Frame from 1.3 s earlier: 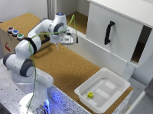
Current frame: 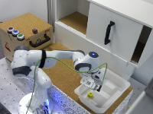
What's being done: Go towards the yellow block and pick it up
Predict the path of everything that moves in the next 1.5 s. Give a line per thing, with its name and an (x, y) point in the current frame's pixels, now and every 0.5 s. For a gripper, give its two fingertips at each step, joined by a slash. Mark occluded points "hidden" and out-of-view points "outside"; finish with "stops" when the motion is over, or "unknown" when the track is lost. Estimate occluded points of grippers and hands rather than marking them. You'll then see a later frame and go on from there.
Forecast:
gripper: (96, 86)/(87, 82) (97, 91)/(88, 86) (98, 92)/(88, 89) (97, 94)/(89, 90)

